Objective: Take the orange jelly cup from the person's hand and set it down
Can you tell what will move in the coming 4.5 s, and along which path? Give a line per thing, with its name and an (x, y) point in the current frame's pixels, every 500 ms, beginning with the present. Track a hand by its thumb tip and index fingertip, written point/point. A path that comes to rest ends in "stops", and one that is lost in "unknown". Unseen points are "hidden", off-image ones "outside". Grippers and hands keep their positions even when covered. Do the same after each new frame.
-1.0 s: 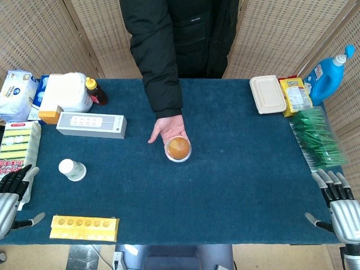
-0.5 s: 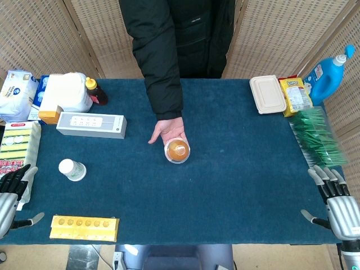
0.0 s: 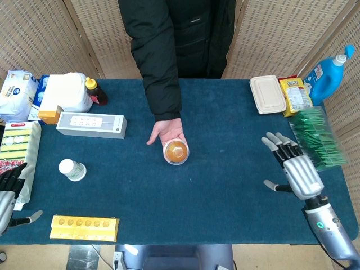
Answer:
orange jelly cup: (176, 151) (175, 151) (177, 151) (177, 151) (186, 152) (218, 163) (210, 165) stops
person's hand: (147, 143)/(169, 160) (146, 143)/(168, 160) (148, 142)/(170, 160) (148, 142)/(170, 160) (152, 145)/(178, 160) (146, 142)/(173, 160) (142, 141)/(168, 158) stops
left robot hand: (42, 211)/(34, 166) (40, 209)/(31, 164) (39, 206)/(29, 161) (38, 204)/(28, 159) (40, 205)/(30, 161) (41, 210)/(33, 164) (38, 211)/(29, 166) (39, 212)/(30, 166) (41, 214)/(34, 168) (43, 216)/(38, 169)
right robot hand: (264, 181)/(262, 138) (218, 168)/(206, 127) (189, 170)/(174, 136) (179, 164)/(170, 140) (187, 164)/(178, 141) (219, 175)/(211, 151) (212, 176)/(204, 154) (222, 177)/(211, 150) (254, 183)/(246, 149) (283, 193)/(281, 154)

